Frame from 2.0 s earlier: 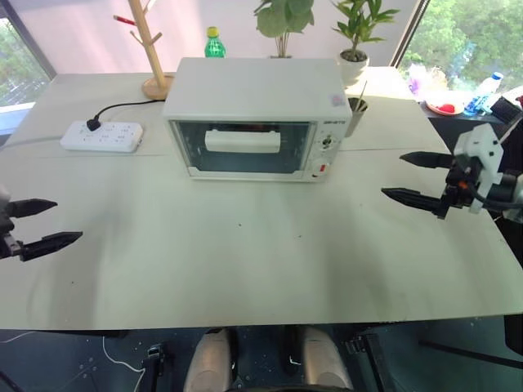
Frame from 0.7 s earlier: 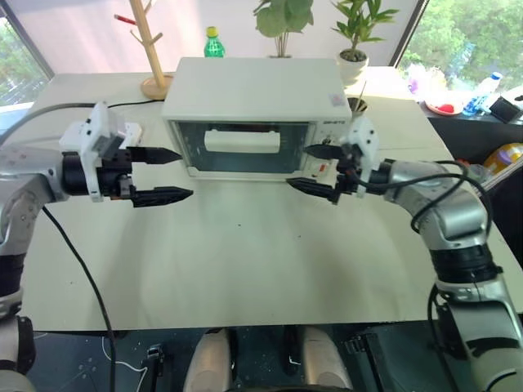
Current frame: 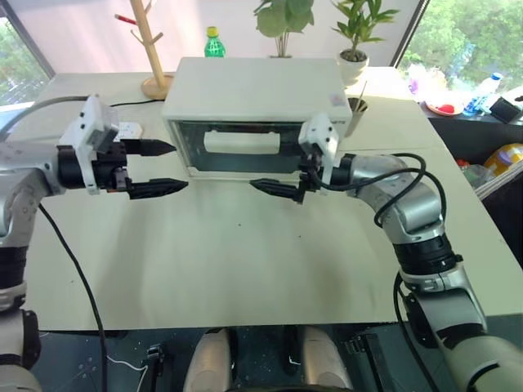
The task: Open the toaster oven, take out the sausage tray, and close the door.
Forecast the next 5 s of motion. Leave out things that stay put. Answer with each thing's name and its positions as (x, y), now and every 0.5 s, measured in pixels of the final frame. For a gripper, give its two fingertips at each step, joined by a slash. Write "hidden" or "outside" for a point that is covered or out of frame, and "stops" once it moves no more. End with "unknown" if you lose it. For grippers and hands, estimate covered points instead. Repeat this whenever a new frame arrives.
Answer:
glass oven door with white handle: (243, 149) (241, 161) (238, 169) (243, 176) (243, 200) (242, 204) (240, 207) stops
left gripper: (177, 149)/(189, 184) (193, 129)/(199, 145) (205, 143)/(203, 149) (209, 162)/(206, 166) (204, 198)/(202, 204) (198, 173)/(204, 188) (193, 147)/(205, 173) (191, 153)/(206, 180) (193, 148)/(208, 174) (191, 145)/(207, 171) (188, 143)/(204, 168)
right gripper: (269, 149)/(249, 182) (264, 167)/(244, 202) (264, 178)/(248, 212) (316, 187)/(299, 219) (363, 187)/(346, 220) (333, 164)/(312, 199) (303, 142)/(279, 177) (246, 139)/(242, 160) (239, 140)/(239, 157) (240, 143)/(240, 155) (241, 147)/(241, 152)

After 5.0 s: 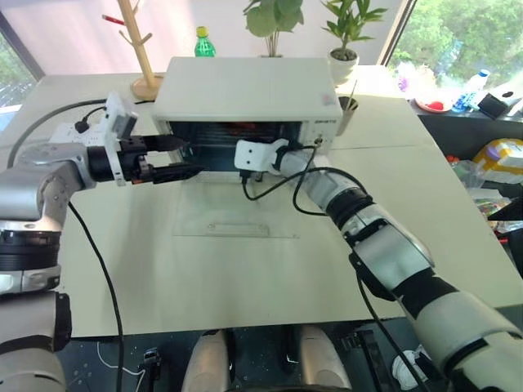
glass oven door with white handle: (237, 207) (235, 207) (241, 207) (250, 207) (248, 207) stops
metal baking tray: (236, 132) (237, 145) (244, 154) (254, 166) (257, 180) (260, 191) (257, 198) (257, 202) (250, 207) (222, 220) (167, 240)
red sausage: (239, 129) (234, 137) (242, 147) (253, 156) (252, 168) (252, 178) (250, 185) (254, 194) (265, 221) (242, 233) (198, 240)
red sausage: (245, 124) (251, 132) (260, 143) (269, 153) (267, 161) (266, 168) (263, 175) (266, 179) (267, 211) (243, 220) (194, 229)
left gripper: (188, 143)/(204, 168) (190, 134)/(205, 158) (195, 136)/(207, 161) (195, 136)/(207, 159) (201, 169)/(205, 184) (212, 211)/(206, 216) (232, 216)/(227, 221) (241, 219)/(237, 225) (236, 226)/(233, 230) (216, 242)/(214, 247) (174, 260)/(174, 265)
right gripper: (241, 147)/(241, 152) (241, 160)/(242, 164) (249, 171)/(250, 175) (262, 184)/(264, 189) (270, 194)/(273, 201) (276, 203)/(279, 209) (275, 210)/(278, 215) (276, 214)/(279, 218) (287, 199)/(286, 229) (332, 186)/(320, 215) (330, 199)/(319, 220)

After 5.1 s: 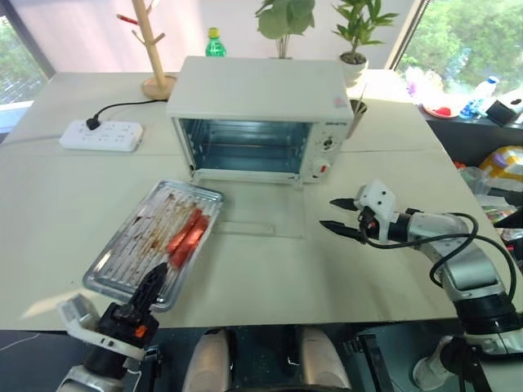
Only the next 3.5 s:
glass oven door with white handle: (244, 207) (244, 207) (246, 173) (247, 147) stops
metal baking tray: (156, 243) (95, 249) (91, 245) (125, 240) (179, 238) (212, 234) (244, 230) (257, 229)
red sausage: (190, 242) (136, 246) (132, 245) (158, 245) (202, 248) (228, 247) (253, 246) (263, 245)
red sausage: (184, 231) (128, 235) (125, 234) (155, 233) (203, 236) (229, 236) (256, 235) (266, 235)
left gripper: (166, 264)/(166, 269) (112, 273)/(112, 278) (106, 268)/(107, 273) (131, 262)/(132, 267) (175, 256)/(174, 260) (201, 245)/(199, 249) (228, 235)/(224, 239) (238, 223)/(232, 229)
right gripper: (329, 202)/(319, 221) (310, 205)/(301, 223) (305, 185)/(294, 204) (312, 180)/(299, 205) (331, 197)/(315, 231) (348, 205)/(326, 236) (364, 212)/(338, 242) (370, 212)/(342, 242)

